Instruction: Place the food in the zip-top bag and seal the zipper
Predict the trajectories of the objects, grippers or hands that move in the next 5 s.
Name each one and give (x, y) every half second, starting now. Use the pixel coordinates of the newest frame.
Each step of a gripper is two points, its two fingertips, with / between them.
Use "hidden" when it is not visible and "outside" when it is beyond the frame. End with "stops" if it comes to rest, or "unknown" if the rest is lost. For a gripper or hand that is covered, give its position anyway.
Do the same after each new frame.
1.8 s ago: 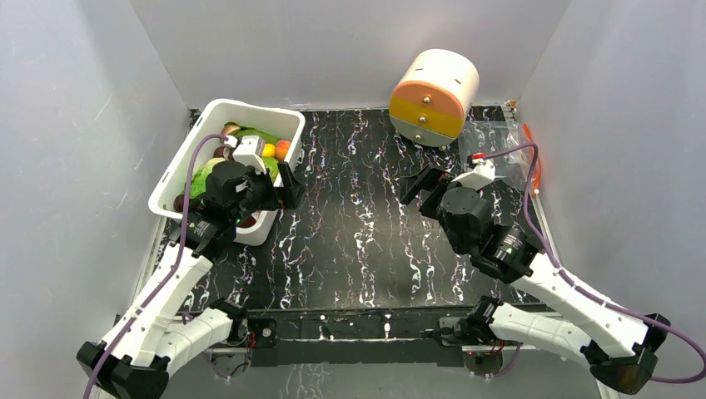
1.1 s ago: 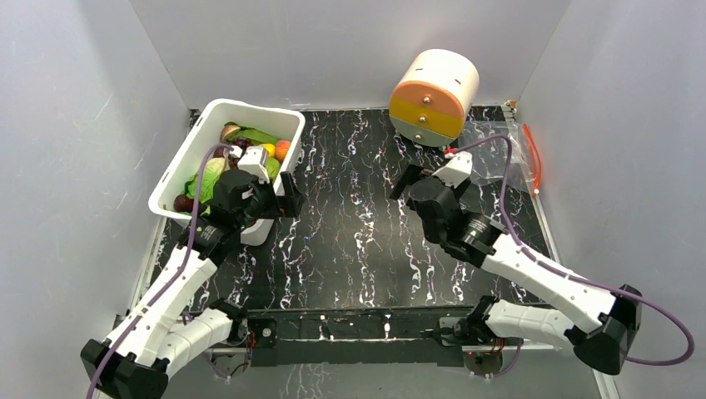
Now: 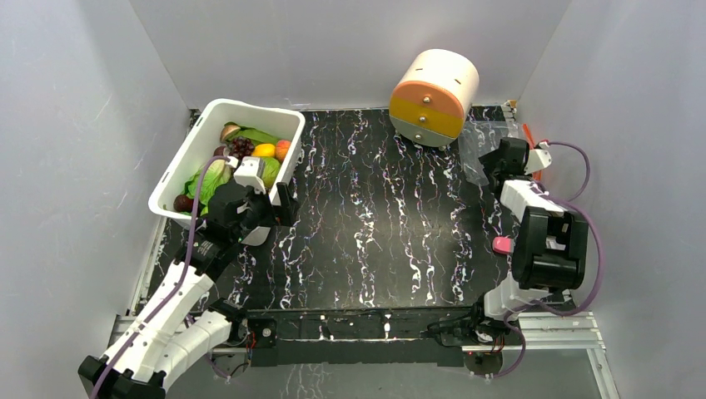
clear zip-top bag with orange zipper: (498, 154) (499, 155) (500, 155) (500, 166) (492, 178) (430, 192) (397, 196) (382, 197) (382, 194) (378, 192) (370, 191)
robot's right gripper: (487, 160)/(494, 174) (494, 164)/(498, 178) (491, 172)/(493, 182) (490, 180)/(490, 181) (491, 182)/(491, 182) (462, 205)/(462, 205) (404, 228)/(404, 228) (388, 212)/(405, 215) (406, 190)/(431, 196) (407, 189)/(427, 196) (398, 194)/(407, 197)

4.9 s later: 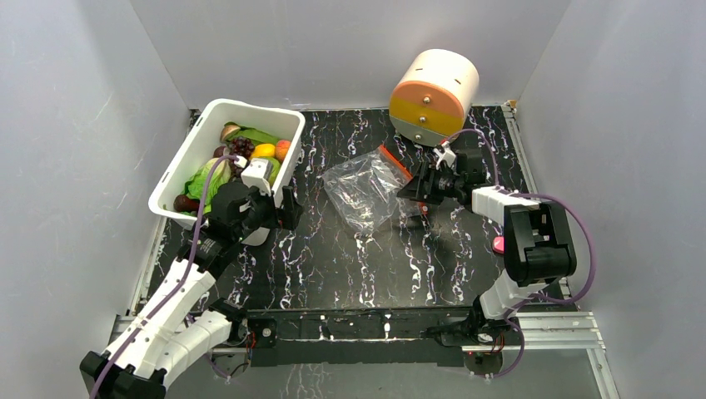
clear zip-top bag with orange zipper: (372, 191) (367, 191) (362, 191) (354, 190) (355, 188) (348, 194) (334, 204) (329, 211) (332, 214) (343, 210) (339, 214)
robot's left gripper: (274, 200)/(304, 207) (275, 201)/(304, 207) (275, 201)/(304, 207) (275, 201)/(305, 207) (288, 197)/(314, 198) (318, 168)/(337, 169) (350, 175)/(371, 179) (340, 184)/(362, 191) (349, 188)/(349, 188) (349, 180)/(349, 180) (349, 186)/(349, 186)
robot's right gripper: (398, 194)/(408, 197) (403, 187)/(421, 191) (398, 187)/(409, 189) (391, 196)/(391, 196) (380, 188)/(380, 188) (362, 206)/(362, 206) (357, 209)/(357, 209) (355, 209)/(355, 209) (354, 208)/(354, 208) (358, 200)/(371, 198) (383, 180)/(393, 183)

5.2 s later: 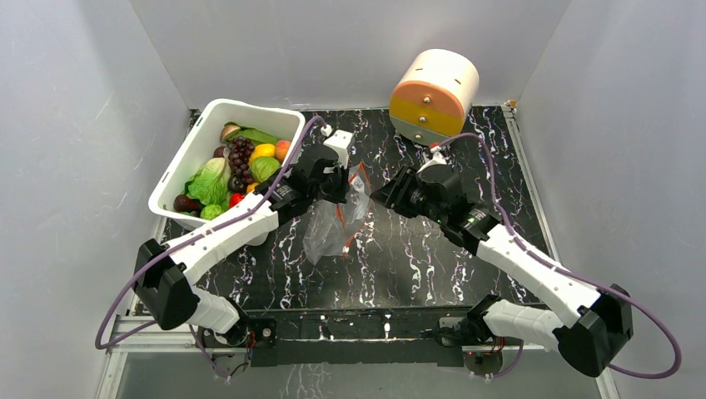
clear zip-top bag with orange zipper: (339, 215) (347, 210) (357, 205) (374, 202) (379, 199) (395, 195) (416, 191) (395, 212) (390, 213) stops
robot's left gripper: (351, 187)/(351, 187) (352, 184)/(352, 184) (350, 181)/(350, 181) (345, 178)/(346, 178) (333, 186)/(357, 189) (305, 168)/(336, 171) (302, 164)/(332, 168) (252, 160)/(275, 154) (227, 162)/(246, 153) (228, 165)/(243, 158) (237, 168)/(246, 164)
robot's right gripper: (373, 196)/(380, 199) (374, 208)/(374, 208) (392, 197)/(392, 197) (402, 186)/(402, 186) (404, 191)/(404, 191) (422, 183)/(422, 183) (412, 187)/(412, 187) (386, 202)/(386, 202) stops

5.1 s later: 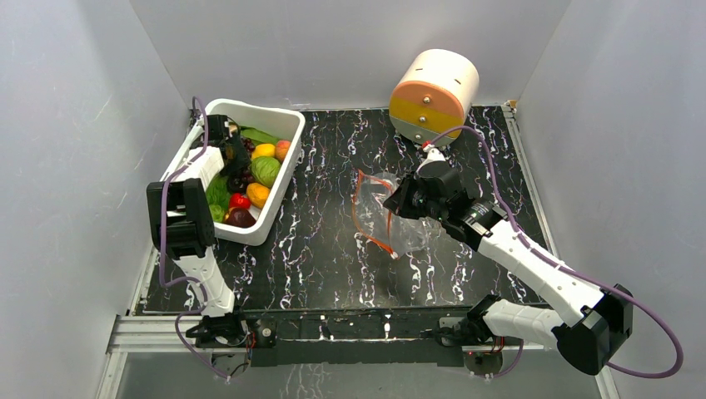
clear zip-top bag with orange zipper: (389, 213) (386, 214) (378, 214) (377, 209) (376, 204) (361, 209) (357, 212) (353, 216) (348, 221) (346, 224) (360, 221)
bunch of dark red grapes: (240, 160) (242, 156) (241, 145) (276, 152) (313, 161) (334, 181) (337, 192) (341, 207) (347, 225) (352, 237) (362, 234)
robot's left gripper: (236, 169)/(246, 164) (236, 161)/(242, 158) (238, 144)/(243, 141) (275, 150)/(278, 148) (311, 162)/(312, 162) (332, 180)/(332, 179) (331, 191)/(332, 191) (335, 207)/(336, 207) (333, 212)/(345, 212) (307, 196)/(327, 198) (297, 196)/(320, 198)
robot's right gripper: (385, 203)/(385, 203) (382, 204)/(382, 204) (375, 203)/(375, 203) (381, 196)/(381, 196) (372, 189)/(372, 189) (352, 190)/(352, 190) (351, 189)/(351, 189) (341, 200)/(341, 200) (338, 201)/(338, 201) (344, 199)/(344, 199) (360, 199)/(360, 199)

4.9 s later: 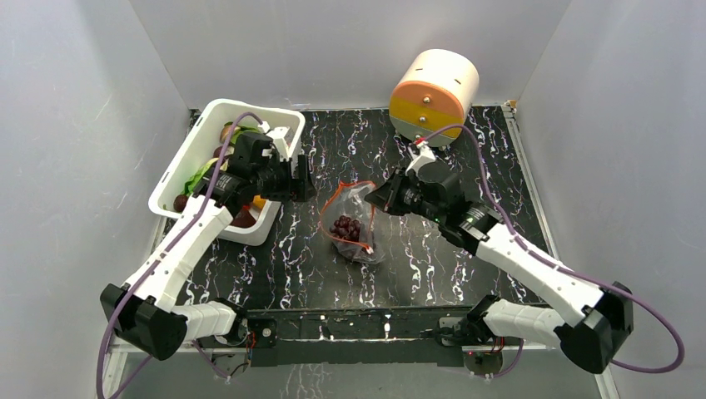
clear zip-top bag with orange zipper: (353, 222) (386, 218) (385, 221) (382, 224) (380, 226) stops
bunch of dark red grapes: (352, 235) (396, 233) (394, 236) (390, 239) (388, 240) stops
round green cabbage: hidden hidden hidden hidden (265, 170) (265, 172) (265, 172) (264, 172) (261, 167) (260, 158) (280, 157)
robot's left gripper: (293, 191)/(317, 193) (270, 169)/(299, 170) (241, 157)/(269, 151) (239, 156)/(265, 149) (247, 165)/(273, 158) (252, 168)/(278, 161) (257, 169)/(277, 163) (256, 169)/(275, 163) (250, 162)/(269, 155) (247, 152)/(266, 145) (275, 150)/(293, 147)
robot's right gripper: (367, 197)/(367, 197) (386, 194)/(386, 194) (384, 206)/(384, 206) (384, 206)/(384, 206) (380, 203)/(380, 203) stops

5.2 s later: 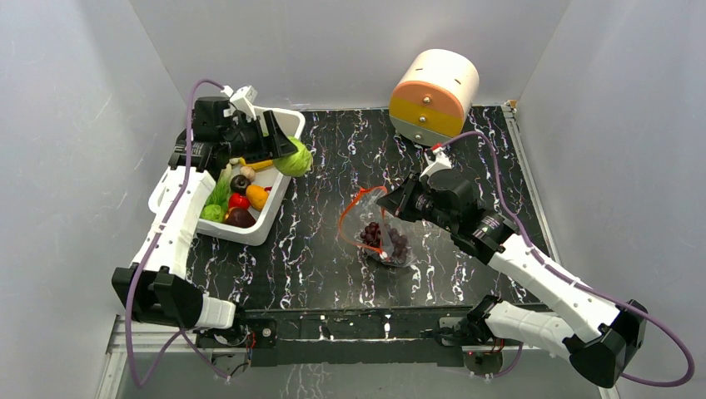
clear zip-top bag with orange zipper: (376, 226) (373, 219) (368, 213) (368, 218) (365, 221) (364, 221) (364, 222) (368, 222) (364, 208) (363, 198) (365, 192)
bunch of dark red grapes: (384, 240) (380, 234) (372, 227) (372, 233) (375, 235) (377, 236) (379, 237) (383, 237) (367, 227) (364, 210) (365, 195)
round green cabbage: (292, 158) (316, 172) (346, 196) (353, 204) (359, 222) (359, 225) (360, 226) (363, 227) (362, 218) (365, 215) (367, 209)
robot's left gripper: (278, 152)/(295, 149) (307, 169)/(316, 166) (341, 193)/(348, 191) (348, 201)/(360, 201) (348, 212)/(365, 213) (338, 191)/(361, 194) (315, 206)/(336, 210) (339, 217)/(339, 217) (353, 196)/(353, 196) (349, 177)/(349, 177) (345, 177)/(345, 177)
robot's right gripper: (379, 201)/(379, 201) (380, 190)/(380, 190) (376, 185)/(376, 185) (365, 193)/(365, 193) (363, 195)/(363, 195) (368, 197)/(368, 197) (370, 193)/(370, 193) (370, 194)/(370, 194) (377, 185)/(377, 185) (384, 189)/(384, 189) (386, 182)/(386, 182)

